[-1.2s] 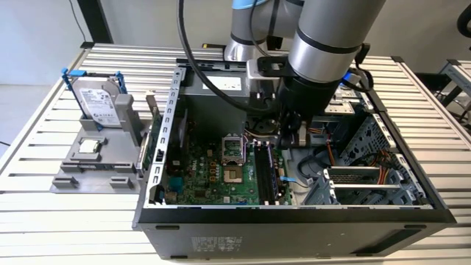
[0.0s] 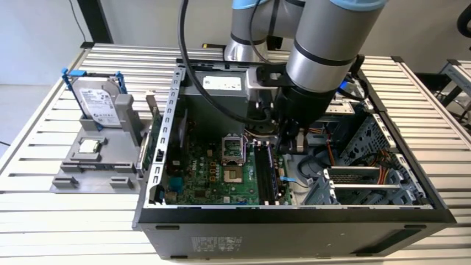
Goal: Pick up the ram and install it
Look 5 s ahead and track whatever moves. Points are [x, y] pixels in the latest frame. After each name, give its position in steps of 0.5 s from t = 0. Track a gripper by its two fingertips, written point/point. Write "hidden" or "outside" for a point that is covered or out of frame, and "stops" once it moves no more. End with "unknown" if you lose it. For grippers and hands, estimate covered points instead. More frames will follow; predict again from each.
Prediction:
gripper: [281, 152]/[281, 152] [280, 154]/[280, 154] [279, 158]/[279, 158] [277, 160]/[277, 160] [276, 163]/[276, 163] [275, 165]/[275, 165] [274, 167]/[274, 167] [273, 167]/[273, 167] [275, 161]/[275, 161] [278, 155]/[278, 155] [280, 148]/[280, 148]

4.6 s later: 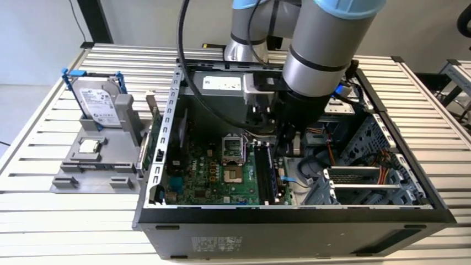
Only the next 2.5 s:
gripper: [278, 153]/[278, 153] [281, 146]/[281, 146] [284, 139]/[284, 139] [286, 130]/[286, 130] [289, 124]/[289, 124] [289, 124]/[289, 124]

